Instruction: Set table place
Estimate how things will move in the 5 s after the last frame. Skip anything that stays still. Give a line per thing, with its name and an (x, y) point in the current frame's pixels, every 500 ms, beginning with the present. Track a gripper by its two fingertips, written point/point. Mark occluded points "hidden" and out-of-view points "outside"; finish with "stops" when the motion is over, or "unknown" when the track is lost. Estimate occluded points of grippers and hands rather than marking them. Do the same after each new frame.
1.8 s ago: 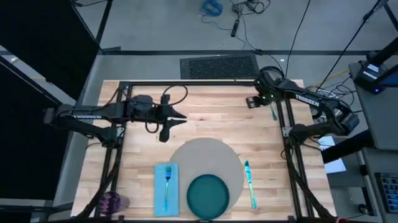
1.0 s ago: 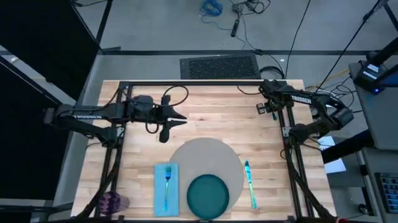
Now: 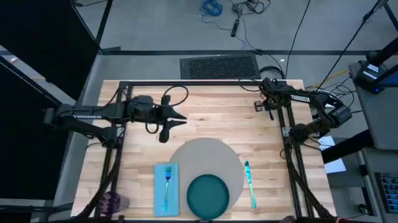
iridescent metal spoon: (268, 103) (261, 119) (257, 138) (261, 169) (262, 175) (261, 178) stops
left gripper: (187, 118)/(187, 122) (187, 118)/(187, 122) (187, 118)/(187, 122) (187, 119)/(187, 122) (187, 120)/(187, 124) (187, 122)/(187, 126) (187, 123)/(187, 126) (187, 123)/(187, 126) (187, 123)/(187, 126) (187, 123)/(187, 127) (177, 140)/(177, 143)
right gripper: (267, 105)/(270, 104) (260, 120)/(263, 119) (256, 140)/(259, 138) (260, 172)/(263, 170) (261, 178)/(264, 177) (260, 181)/(263, 180) (259, 181)/(262, 180) (258, 181)/(264, 180) (257, 180)/(264, 181) (245, 176)/(251, 179) (231, 172)/(235, 178)

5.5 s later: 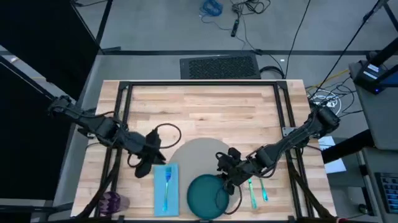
left gripper: (166, 160)/(165, 164) (155, 175)/(154, 179) (142, 187)/(140, 191) (124, 190)/(121, 193) (113, 193)/(109, 195) (114, 197)/(108, 199) (116, 198)/(108, 200) (118, 198)/(108, 201) (117, 199)/(106, 201) (116, 199)/(105, 201) (113, 200)/(105, 201)
right gripper: (217, 170)/(219, 177) (207, 176)/(207, 182) (196, 180)/(196, 187) (186, 181)/(186, 188) (180, 181)/(180, 188) (181, 179)/(182, 186) stops

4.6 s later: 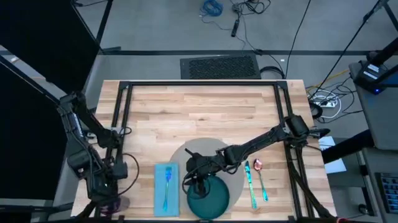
purple textured cup: (114, 203) (114, 203) (115, 203) (123, 196) hidden hidden (167, 126) (168, 125) (170, 125) stops
left gripper: (116, 199)/(105, 201) (113, 200)/(105, 201) (110, 201)/(106, 202) (117, 195)/(113, 196) (142, 162)/(138, 164) (158, 135)/(155, 136) (167, 120)/(163, 121) (168, 118)/(164, 120) (171, 118)/(166, 119) (173, 117)/(168, 119) (170, 108)/(163, 110)
right gripper: (183, 178)/(184, 185) (184, 179)/(185, 185) (185, 179)/(185, 186) (185, 180)/(185, 186) (197, 176)/(200, 181) (207, 174)/(211, 179) (213, 172)/(218, 177) (214, 170)/(219, 174) (215, 168)/(220, 173) (213, 166)/(218, 171) (206, 155)/(211, 160)

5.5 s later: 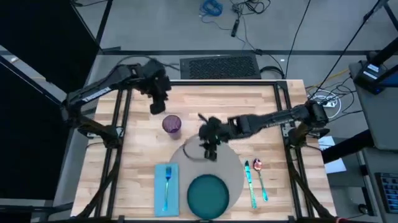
purple textured cup: (172, 127) (172, 127) (172, 127) (172, 127) (173, 127) (176, 129) (197, 131) (215, 132) (228, 132) (239, 132) (239, 132)
left gripper: (168, 99)/(159, 102) (159, 90)/(151, 94) (153, 85)/(146, 89) (154, 86)/(146, 90) (154, 86)/(147, 91) (155, 87)/(147, 91) (155, 87)/(147, 91) (156, 88)/(148, 92) (158, 88)/(150, 92) stops
right gripper: (199, 144)/(205, 149) (189, 124)/(194, 130) (181, 114)/(187, 119) (178, 117)/(184, 122) (177, 120)/(183, 124) (180, 123)/(183, 126) (200, 124)/(203, 126) (217, 124)/(220, 126) (230, 124)/(234, 126) (241, 123)/(245, 126) (240, 123)/(245, 127)

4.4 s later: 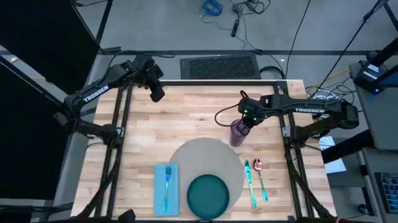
left gripper: (159, 89)/(152, 93) (160, 88)/(152, 92) (160, 88)/(152, 92) (164, 88)/(157, 93) (177, 90)/(177, 94) (182, 88)/(183, 92) (169, 79)/(169, 82) (168, 100)/(168, 103) (166, 114)/(166, 117) (163, 118)/(163, 121) (160, 118)/(161, 121)
right gripper: (241, 123)/(244, 126) (240, 123)/(245, 127) (240, 122)/(247, 127) (249, 118)/(256, 126) (255, 134)/(256, 139) (262, 135)/(266, 142) (256, 123)/(256, 125) (254, 124)/(255, 126) (253, 125)/(253, 127) (252, 127)/(253, 129) (252, 130)/(252, 132)

